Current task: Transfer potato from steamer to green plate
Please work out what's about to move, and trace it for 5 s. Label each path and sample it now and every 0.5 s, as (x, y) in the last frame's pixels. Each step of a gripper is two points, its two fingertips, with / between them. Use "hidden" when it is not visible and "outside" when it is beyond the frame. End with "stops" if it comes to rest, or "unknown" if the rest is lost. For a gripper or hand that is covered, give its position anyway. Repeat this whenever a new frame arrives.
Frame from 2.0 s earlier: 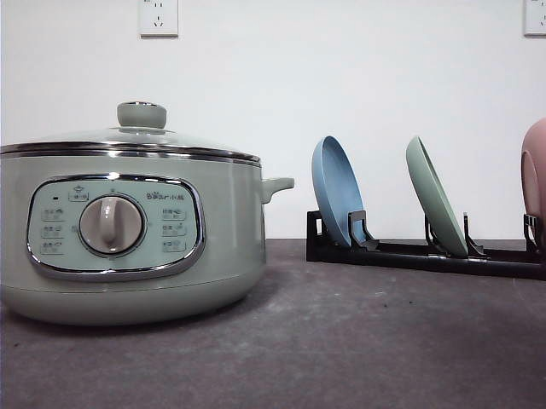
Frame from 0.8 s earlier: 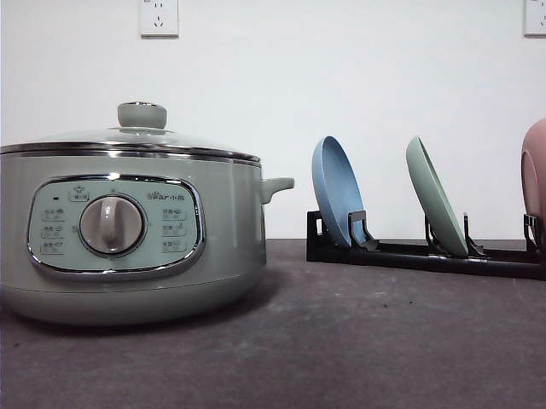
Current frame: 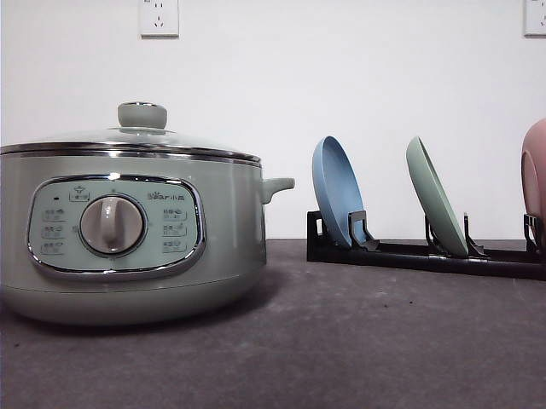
green plate: (437, 197) (437, 197) (437, 197) (437, 197) (437, 197) (437, 197) (433, 177) (446, 117) (463, 48) (450, 149) (438, 245)
robot's right gripper: outside outside outside (401, 48)/(433, 67) (389, 124)/(419, 134) (398, 157)/(405, 160) (400, 151)/(400, 151) (399, 27)/(399, 27) outside (401, 125)/(401, 125) (404, 245)/(404, 245)

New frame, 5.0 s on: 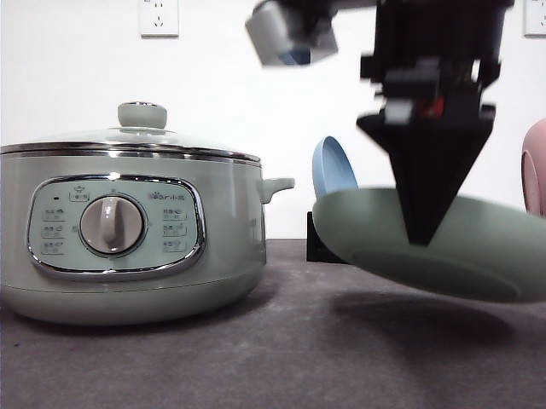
green plate: (438, 245) (429, 297) (423, 328) stops
robot's left gripper: outside outside outside outside outside outside (124, 43)/(166, 19) (155, 133)/(198, 123) (161, 164)/(200, 156) (165, 161)/(189, 157) (174, 157)/(174, 157)
robot's right gripper: (404, 245)/(404, 245) (371, 341)/(381, 326) (359, 341)/(380, 316) (297, 77)/(326, 90) outside/(327, 2) outside/(328, 3) outside/(333, 7) outside/(337, 11) outside/(337, 11) outside/(340, 16) outside/(341, 17)

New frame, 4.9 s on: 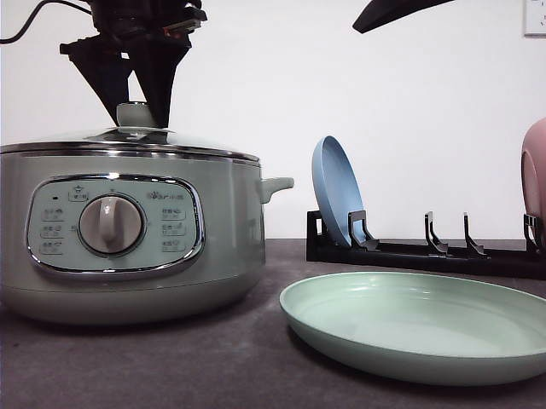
glass steamer lid: (132, 140) (87, 104) (42, 68) (0, 34) stops
robot's left gripper: (174, 157)/(174, 157) (157, 114)/(157, 114) (24, 31)/(24, 31) outside outside outside outside outside outside outside outside
robot's right gripper: outside/(341, 17) outside/(341, 16) outside/(338, 15) outside/(332, 18) outside/(233, 34) (105, 97)/(152, 119) (91, 178)/(141, 187) (92, 198)/(143, 204) (100, 222)/(135, 225) (115, 227)/(131, 228) (151, 100)/(165, 105)

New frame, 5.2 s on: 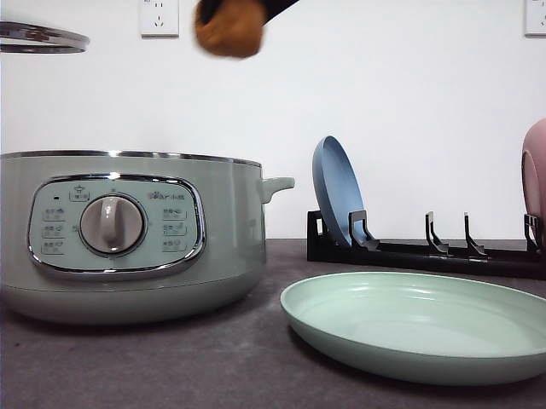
glass steamer lid: (0, 30) (20, 21) (54, 16) (68, 13) (70, 12) (82, 19) (107, 58) (127, 114) (131, 131) (133, 137) (132, 139)
orange-brown potato: (229, 26) (370, 38) (413, 152) (424, 229) (421, 280) (420, 299) stops
robot's left gripper: outside (41, 23)/(41, 23) (86, 15)/(86, 15) (95, 13)/(95, 13) (95, 13)/(95, 13) (107, 10)/(107, 10) (154, 80)/(154, 80) (172, 127)/(172, 127) (176, 146)/(176, 146) (177, 154)/(177, 154) (173, 157)/(173, 157)
robot's right gripper: (222, 20)/(235, 27) (345, 40)/(358, 46) (387, 147)/(403, 152) (395, 256)/(414, 263) (369, 285)/(426, 303) (344, 200)/(405, 223) (358, 40)/(412, 65) (377, 13)/(433, 38) (378, 13)/(433, 39) (382, 19)/(437, 44) (382, 19)/(437, 44)

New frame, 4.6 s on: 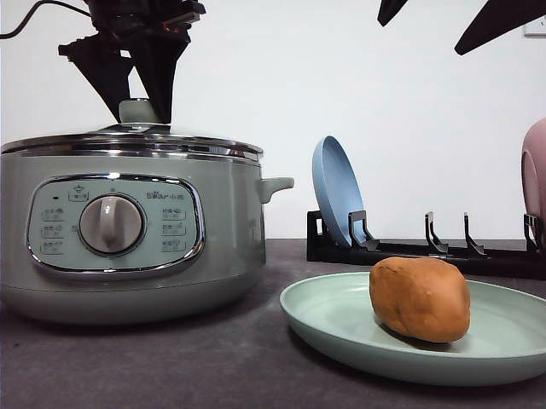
robot's left gripper: (176, 154)/(176, 154) (169, 158)/(177, 157) (153, 130)/(188, 125) outside outside outside outside outside outside outside outside
robot's right gripper: (382, 19)/(437, 44) (382, 19)/(437, 44) (379, 17)/(434, 44) (375, 17)/(427, 61) (385, 0)/(433, 66) (411, 36)/(411, 36) stops

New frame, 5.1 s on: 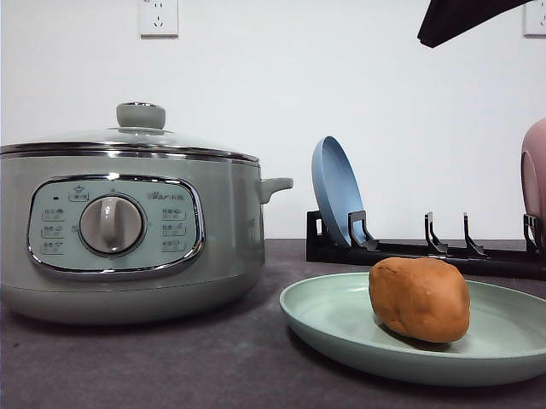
robot's right gripper: (411, 36)/(411, 36) (411, 36)/(411, 36) (411, 35)/(411, 35) (403, 19)/(403, 19) outside outside outside outside stops

